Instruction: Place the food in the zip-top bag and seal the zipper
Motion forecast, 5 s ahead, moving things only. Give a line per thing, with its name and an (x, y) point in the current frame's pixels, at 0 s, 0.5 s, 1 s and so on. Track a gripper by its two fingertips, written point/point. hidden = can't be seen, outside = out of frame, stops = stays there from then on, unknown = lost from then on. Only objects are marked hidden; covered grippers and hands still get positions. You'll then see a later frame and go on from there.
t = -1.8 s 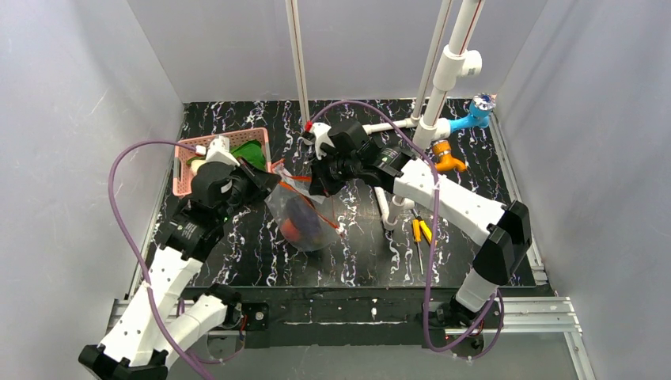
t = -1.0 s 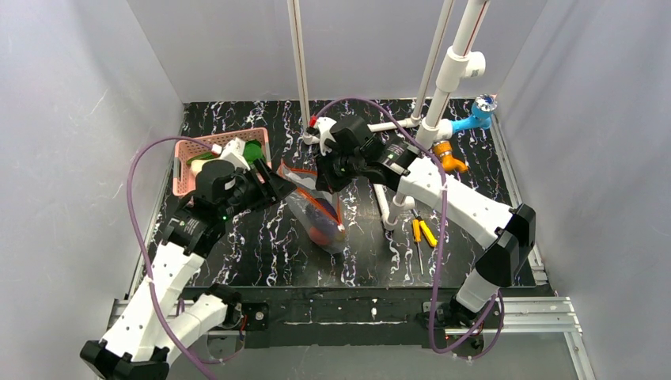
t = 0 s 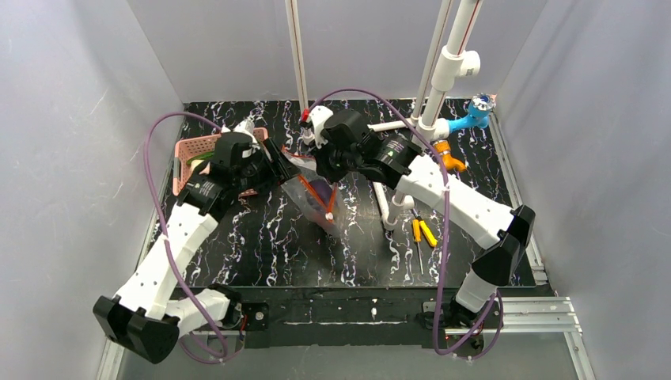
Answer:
clear zip-top bag with orange zipper: (315, 196) (310, 198) (306, 199) (317, 205) (317, 197) (318, 200) (318, 207) stops
green bok choy: (231, 158) (231, 158) (231, 158) (231, 158) (231, 158) (231, 158) (231, 158) (233, 155) (231, 151) (228, 146) (225, 137)
robot's left gripper: (285, 179)/(298, 172) (281, 174)/(287, 172) (286, 175)/(286, 175) (274, 184)/(294, 185) (225, 203)/(251, 196) (214, 163)/(241, 159) (215, 158)/(240, 170) (223, 150)/(245, 163) (218, 145)/(241, 159) (220, 149)/(228, 153) (214, 144)/(215, 144)
robot's right gripper: (317, 171)/(317, 171) (312, 176)/(312, 176) (312, 178)/(312, 178) (317, 173)/(317, 173) (326, 171)/(326, 171) (326, 175)/(326, 175) (323, 184)/(323, 184) stops

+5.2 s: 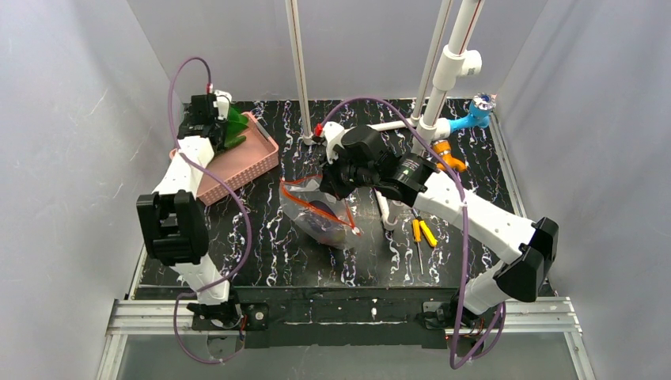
clear zip-top bag with orange zipper: (319, 211) (312, 208) (305, 205) (307, 204) (309, 204) (311, 202) (307, 200) (310, 205) (303, 213) (306, 217) (311, 218)
green bok choy: (222, 130) (221, 119) (221, 109) (248, 136) (275, 165) (282, 186) (280, 194) (283, 171) (281, 173) (287, 178) (292, 179)
robot's left gripper: (211, 141)/(212, 141) (212, 134)/(213, 134) (242, 134)/(242, 134) (267, 159)/(268, 160) (289, 180)/(290, 181) (285, 184)/(286, 185) (276, 194)/(276, 195) (282, 180)/(283, 181) (280, 185)/(281, 186) (289, 190)/(289, 191) (292, 193)/(292, 193)
robot's right gripper: (321, 186)/(321, 186) (315, 180)/(315, 180) (305, 178)/(305, 178) (301, 178)/(301, 178) (302, 175)/(302, 175) (305, 172)/(305, 172) (301, 177)/(301, 177) (298, 182)/(298, 182) (296, 182)/(296, 182) (300, 188)/(300, 188) (310, 190)/(315, 187)

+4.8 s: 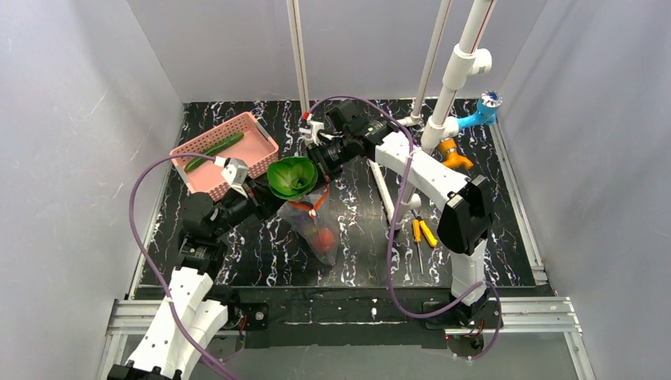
clear zip-top bag with orange zipper: (311, 218) (311, 218) (311, 218) (312, 217) (313, 216) (313, 215) (317, 215) (327, 213) (323, 210) (321, 205) (320, 203)
green bok choy: (292, 180) (290, 178) (294, 171) (295, 170) (295, 172) (297, 174) (306, 183) (317, 203) (315, 202) (315, 198) (316, 196)
robot's left gripper: (291, 191)/(291, 192) (292, 191)/(293, 192) (296, 185)/(296, 186) (292, 186)/(292, 186) (287, 183)/(300, 191) (278, 180)/(297, 193) (295, 177)/(304, 187) (314, 212)/(315, 214) (303, 190)/(317, 207) (282, 192)/(297, 200) (273, 206)/(287, 199)
robot's right gripper: (304, 191)/(304, 191) (311, 189)/(317, 186) (318, 186)/(318, 186) (321, 181)/(321, 181) (320, 179)/(320, 179) stops

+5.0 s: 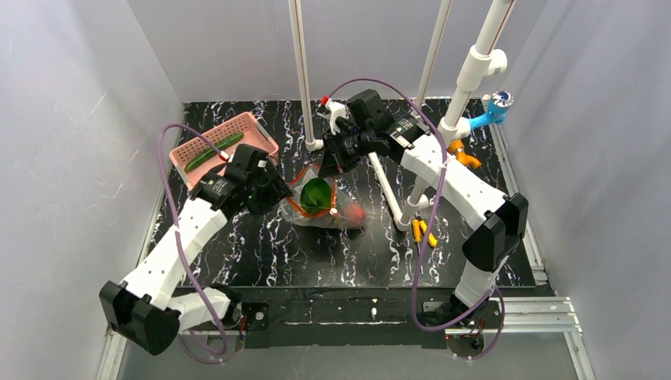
clear zip-top bag with orange zipper: (320, 203) (319, 203) (314, 206) (305, 210) (304, 211) (301, 214) (314, 207) (319, 208) (315, 207) stops
green bok choy: (316, 196) (315, 195) (310, 200) (304, 207) (303, 208) (299, 212) (314, 208) (320, 210) (316, 210) stops
robot's left gripper: (274, 206)/(291, 195) (276, 206)/(283, 201) (275, 200)/(275, 200) (270, 201)/(270, 201) (270, 200)/(270, 200) (269, 195)/(269, 195) (276, 193)/(280, 189) (275, 217)/(292, 198) (277, 223)/(291, 201) (279, 220)/(286, 204) (290, 202)/(290, 202)
robot's right gripper: (319, 174)/(319, 174) (318, 175)/(318, 175) (317, 177)/(317, 177) (314, 183)/(316, 180) (315, 189)/(320, 182) (305, 193)/(305, 193) (320, 187)/(320, 187) (321, 190)/(321, 190) (312, 184)/(312, 184) (310, 183)/(310, 183) (318, 182)/(318, 182)

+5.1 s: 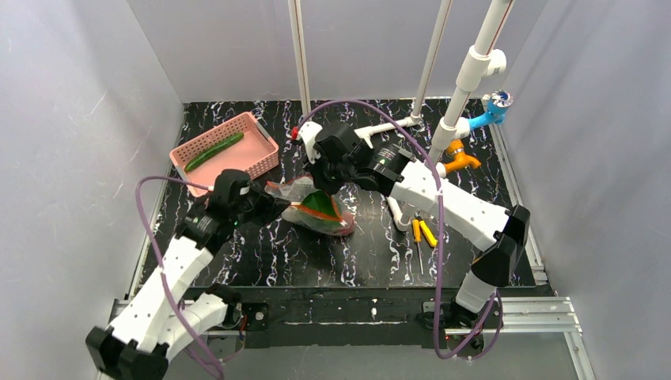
clear zip-top bag with orange zipper: (312, 207) (311, 210) (320, 205) (316, 204) (311, 206) (306, 214) (301, 221) stops
green bok choy: (313, 209) (313, 213) (321, 211) (317, 213) (310, 215) (306, 221) (303, 228) (298, 228) stops
robot's left gripper: (289, 204)/(289, 204) (284, 204)/(287, 197) (271, 203)/(283, 189) (264, 208)/(280, 196) (267, 220)/(282, 205) (281, 202)/(281, 202) (279, 209)/(279, 209) stops
robot's right gripper: (316, 184)/(316, 184) (320, 182)/(320, 182) (320, 183)/(320, 183) (316, 180)/(316, 180) (308, 178)/(308, 178) (313, 187)/(313, 187) (314, 197)/(329, 180) (314, 236)/(322, 220) (308, 237)/(317, 225) (311, 233)/(321, 220) (313, 229)/(321, 219)

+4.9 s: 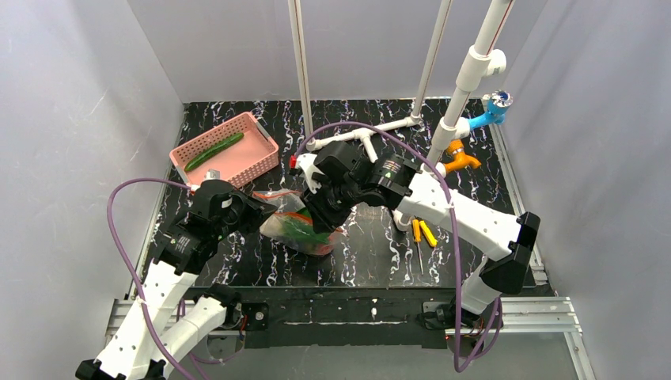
clear zip-top bag with orange zipper: (298, 222) (298, 222) (295, 222) (325, 238) (325, 241) (303, 225) (300, 225) (299, 226) (298, 225) (298, 225) (308, 218)
green bok choy: (298, 228) (297, 228) (293, 229) (329, 226) (331, 230) (302, 222) (296, 223) (296, 224) (297, 220) (297, 219) (308, 217)
robot's left gripper: (275, 208)/(275, 208) (274, 209)/(274, 209) (271, 210)/(271, 210) (247, 214)/(263, 192) (263, 214)/(279, 196) (251, 218)/(267, 199) (269, 212)/(279, 199) (273, 205)/(273, 205) (271, 208)/(271, 208) (271, 208)/(271, 208) (245, 210)/(270, 198)
robot's right gripper: (314, 231)/(319, 224) (312, 224)/(313, 222) (310, 231)/(312, 228) (313, 210)/(313, 210) (306, 201)/(306, 201) (303, 221)/(303, 221) (299, 227)/(299, 227) (300, 230)/(304, 221) (298, 192)/(323, 174) (303, 198)/(314, 191) (316, 196)/(316, 196)

